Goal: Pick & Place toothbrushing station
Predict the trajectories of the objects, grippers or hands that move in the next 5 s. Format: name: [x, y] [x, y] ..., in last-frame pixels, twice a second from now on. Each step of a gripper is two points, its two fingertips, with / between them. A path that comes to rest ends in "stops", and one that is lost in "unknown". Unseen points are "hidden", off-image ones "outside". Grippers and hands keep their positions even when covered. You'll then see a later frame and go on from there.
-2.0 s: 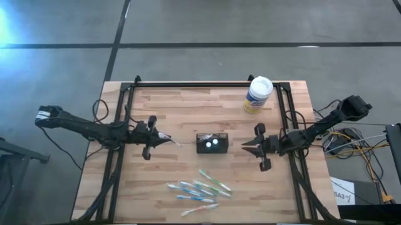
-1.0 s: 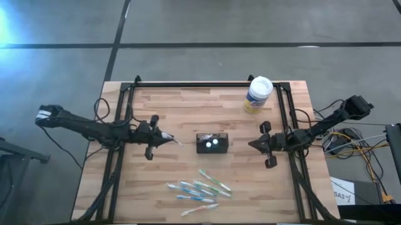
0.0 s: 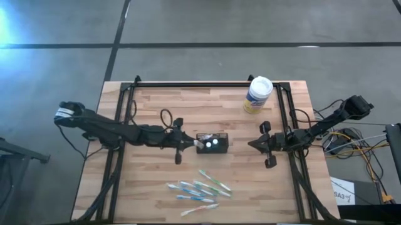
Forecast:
robot's left gripper: [199, 140]/[199, 141] [202, 142]/[203, 143] [204, 143]/[204, 144] [203, 142]/[203, 151] [177, 133]/[177, 143] [162, 137]/[162, 137] [159, 137]/[159, 137] stops
robot's right gripper: [248, 143]/[248, 143] [248, 141]/[248, 141] [247, 140]/[247, 140] [247, 140]/[247, 140] [247, 141]/[247, 141] [247, 141]/[247, 141] [247, 141]/[247, 141] [247, 142]/[247, 142] [239, 141]/[239, 141] [231, 155]/[231, 155] [223, 171]/[224, 168]

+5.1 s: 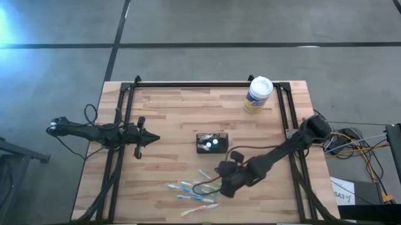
green and white toothbrush: [215, 181] [215, 181] [215, 181] [215, 181] [213, 178] [212, 169] [222, 156] [235, 148] [236, 148] [235, 147] [234, 143]
robot's left gripper: [160, 138]/[160, 139] [160, 139]/[160, 140] [160, 140]/[160, 140] [160, 140]/[160, 140] [160, 140]/[160, 140] [160, 138]/[160, 139] [159, 139]/[159, 139] [160, 128]/[160, 128] [194, 133]/[194, 137] [223, 139]/[222, 151] [234, 135]/[234, 146]
robot's right gripper: [221, 175]/[222, 171] [220, 184]/[222, 175] [218, 184]/[221, 176] [219, 185]/[222, 177] [222, 182]/[222, 181] [213, 171]/[213, 170] [227, 158]/[226, 157] [236, 153]/[236, 152] [235, 153]/[235, 153] [234, 152]/[234, 152] [234, 149]/[234, 148]

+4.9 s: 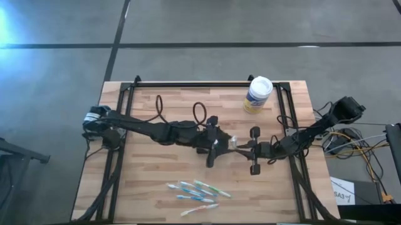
green and white toothbrush: [234, 144] [232, 141] [229, 139] [227, 131] [222, 127] [222, 128] [224, 130] [225, 131] stops
robot's left gripper: [233, 136]/[233, 148] [235, 136]/[235, 147] [234, 141]/[234, 142] [231, 130]/[231, 131] [226, 123]/[226, 124] [226, 127]/[226, 128] [228, 130]/[228, 131] [230, 131]/[230, 132] stops
robot's right gripper: [234, 149]/[234, 148] [233, 147]/[233, 146] [230, 146]/[230, 144] [231, 148]/[232, 140] [234, 149]/[235, 141] [234, 149]/[235, 141] [234, 148]/[235, 141] [234, 141]/[237, 133] [228, 138]/[232, 129] [228, 139]/[231, 130] [224, 136]/[228, 128]

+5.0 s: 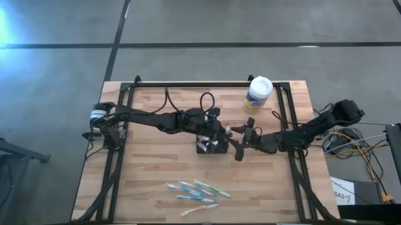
robot's left gripper: [232, 133]/[232, 134] [231, 134]/[231, 135] [230, 137]/[229, 141] [223, 135]/[220, 144] [190, 152]/[183, 161] [168, 153]/[167, 156] [165, 155]/[165, 156] stops
robot's right gripper: [224, 136]/[228, 128] [222, 136]/[223, 133] [221, 139]/[221, 138] [221, 138]/[221, 138] [222, 135]/[222, 134] [223, 132]/[223, 132] [221, 131]/[221, 131] [219, 133]/[220, 132] [218, 136]/[221, 131] [219, 135]/[223, 129] [220, 134]/[224, 128]

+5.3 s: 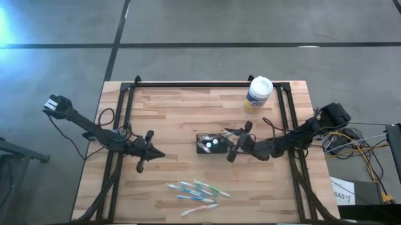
green and white toothbrush: [212, 189] [212, 189] [212, 189] [212, 189] [212, 189] [212, 189] [212, 188] [213, 184] [215, 176] [214, 166] [213, 164]
robot's left gripper: [165, 155]/[165, 155] [165, 155]/[165, 155] [165, 155]/[165, 155] [163, 160]/[163, 160] [162, 156]/[162, 156] [160, 147]/[160, 147] [157, 149]/[157, 149] [158, 149]/[157, 150] [158, 150]/[158, 150] [160, 129]/[160, 129] [162, 135]/[162, 135]
robot's right gripper: [221, 135]/[224, 129] [220, 137]/[224, 131] [228, 133]/[231, 127] [234, 149]/[236, 141] [236, 190]/[236, 184] [228, 201]/[230, 193] [224, 195]/[226, 188] [225, 192]/[226, 186] [227, 182]/[228, 181] [224, 168]/[224, 167] [217, 163]/[216, 162]

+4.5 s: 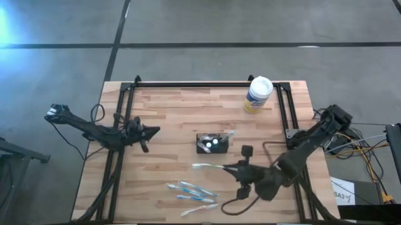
green and white toothbrush: [214, 166] [213, 164] [212, 156] [215, 160] [212, 155] [212, 153] [212, 153] [212, 154] [212, 153] [218, 147] [225, 143]
robot's left gripper: [160, 129]/[160, 129] [162, 135]/[162, 135] [161, 133]/[161, 133] [165, 140]/[165, 140] [182, 146]/[181, 153] [200, 143]/[201, 154] [210, 140]/[211, 151] [211, 149]/[211, 151] [208, 147]/[208, 148] [221, 141]/[221, 142] [228, 138]/[228, 139]
robot's right gripper: [224, 168]/[224, 167] [217, 163]/[216, 162] [213, 156]/[213, 155] [216, 159]/[216, 159] [215, 158]/[215, 157] [216, 154]/[216, 154] [216, 155]/[216, 154] [216, 156]/[216, 156] [223, 160]/[224, 153] [238, 156]/[238, 154] [239, 157]/[239, 156]

